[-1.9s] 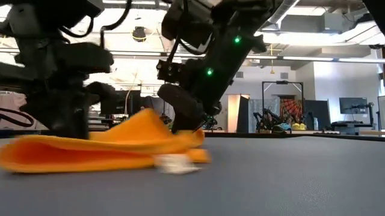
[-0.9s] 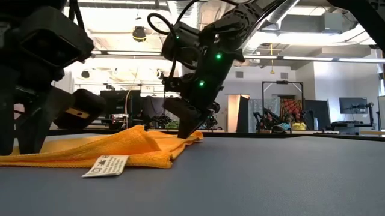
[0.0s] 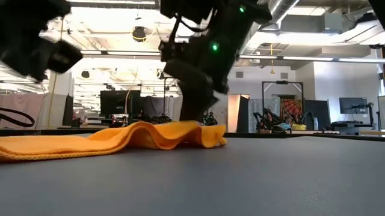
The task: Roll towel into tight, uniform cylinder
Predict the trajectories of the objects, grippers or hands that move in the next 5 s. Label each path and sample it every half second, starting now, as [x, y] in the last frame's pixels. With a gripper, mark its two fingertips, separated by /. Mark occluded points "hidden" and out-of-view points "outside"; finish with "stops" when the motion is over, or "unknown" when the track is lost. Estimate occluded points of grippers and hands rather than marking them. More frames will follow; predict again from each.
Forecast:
orange microfiber towel: [105, 140] [99, 142] [101, 144] [104, 145] [116, 146] [120, 145] [120, 145] [123, 146] [123, 146] [123, 146] [130, 141]
left gripper: [0, 79]/[41, 82] [33, 109]/[58, 114] [33, 150]/[43, 149] [9, 146]/[12, 144] [0, 134]/[0, 132] [0, 120]/[0, 118] [1, 111]/[13, 113] [2, 103]/[35, 111] [5, 106]/[37, 113] [7, 109]/[38, 116] [7, 111]/[39, 117]
right gripper: [188, 130]/[181, 128] [194, 133]/[189, 131] [201, 137]/[195, 135] [202, 140]/[197, 138] [219, 139]/[213, 137] [235, 119]/[230, 116] [240, 117]/[233, 113] [242, 133]/[232, 128] [245, 140]/[234, 132] [249, 147]/[237, 137] [239, 130]/[231, 122]

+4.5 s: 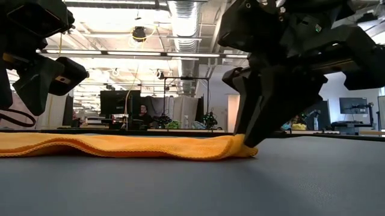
orange microfiber towel: [123, 146] [130, 141] [137, 137] [139, 137] [140, 140] [136, 143] [129, 145] stops
left gripper: [7, 109]/[38, 116] [7, 111]/[39, 117] [7, 113]/[40, 119] [7, 117]/[38, 122] [3, 118]/[34, 123] [0, 130]/[24, 134] [0, 150]/[12, 151] [0, 150]/[4, 149] stops
right gripper: [249, 147]/[237, 137] [239, 130]/[231, 122] [230, 113]/[226, 108] [237, 112]/[233, 107] [244, 119]/[241, 114] [256, 133]/[250, 128] [271, 151]/[262, 144] [280, 135]/[272, 133] [296, 148]/[286, 145] [253, 115]/[250, 112] [236, 140]/[230, 137]

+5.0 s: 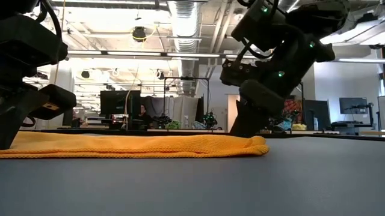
left gripper: [0, 150]/[4, 149] [0, 150]/[6, 149] [0, 149]/[7, 148] [0, 149]/[7, 148] [0, 149]/[7, 148] [0, 149]/[7, 148] [0, 149]/[7, 148] [0, 149]/[7, 148] [0, 135]/[1, 134] [0, 140]/[0, 138] [0, 150]/[0, 148]
right gripper: [236, 140]/[230, 137] [231, 138]/[226, 135] [227, 135]/[223, 132] [242, 146]/[236, 143] [244, 147]/[237, 143] [256, 154]/[249, 148] [261, 156]/[253, 150] [265, 157]/[256, 151] stops

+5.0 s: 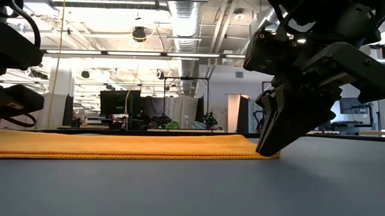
left gripper: [0, 150]/[0, 148] [0, 135]/[0, 132] [0, 140]/[0, 137] [0, 149]/[0, 147] [0, 150]/[0, 148] [0, 150]/[0, 148] [0, 136]/[0, 133] [0, 131]/[0, 129] [0, 143]/[0, 140] [0, 134]/[0, 132] [0, 130]/[0, 127]
right gripper: [266, 157]/[257, 151] [266, 157]/[257, 151] [266, 157]/[257, 151] [266, 157]/[257, 151] [266, 157]/[257, 151] [265, 157]/[256, 151] [265, 157]/[256, 151] [257, 154]/[249, 148] [252, 151]/[244, 146] stops

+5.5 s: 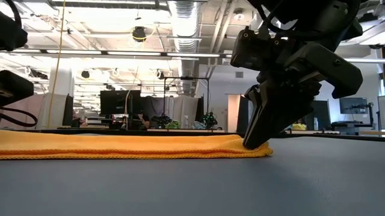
orange microfiber towel: [128, 146] [128, 146] [130, 146] [129, 146] [132, 146] [140, 148] [155, 152] [153, 152] [153, 152] [179, 150] [186, 149]
left gripper: [0, 138]/[0, 136] [0, 138]/[0, 136] [0, 147]/[0, 145] [0, 147]/[0, 145] [0, 145]/[0, 143] [4, 142]/[8, 139] [10, 140]/[27, 134] [11, 133]/[27, 128] [43, 107]/[54, 101] [92, 80]/[97, 73] [91, 81]/[97, 74]
right gripper: [251, 150]/[244, 146] [255, 151]/[247, 146] [250, 133]/[244, 128] [235, 135]/[230, 132] [242, 140]/[236, 137] [263, 142]/[257, 139] [227, 119]/[222, 116] [130, 103]/[126, 100] [105, 131]/[100, 128] [149, 139]/[144, 136] [200, 124]/[196, 121]

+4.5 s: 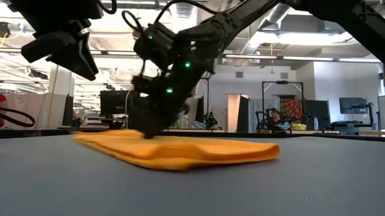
orange microfiber towel: [179, 150] [186, 149] [186, 149] [186, 149] [185, 149] [184, 149] [184, 149] [184, 149] [184, 150] [189, 150] [190, 150]
left gripper: [92, 80]/[97, 73] [91, 81]/[97, 74] [136, 81]/[141, 77] [142, 121]/[150, 117] [126, 132]/[138, 128] [104, 132]/[121, 129] [74, 121]/[106, 119] [101, 134]/[134, 127] [113, 165]/[148, 147] [125, 172]/[150, 153] [120, 160]/[132, 148]
right gripper: [149, 139]/[144, 136] [200, 124]/[196, 121] [230, 139]/[226, 135] [254, 139]/[250, 134] [263, 138]/[257, 133] [265, 137]/[259, 131] [263, 131]/[255, 124] [254, 123]/[248, 116] [253, 114]/[247, 107] [281, 96]/[275, 87] [268, 85]/[263, 77]

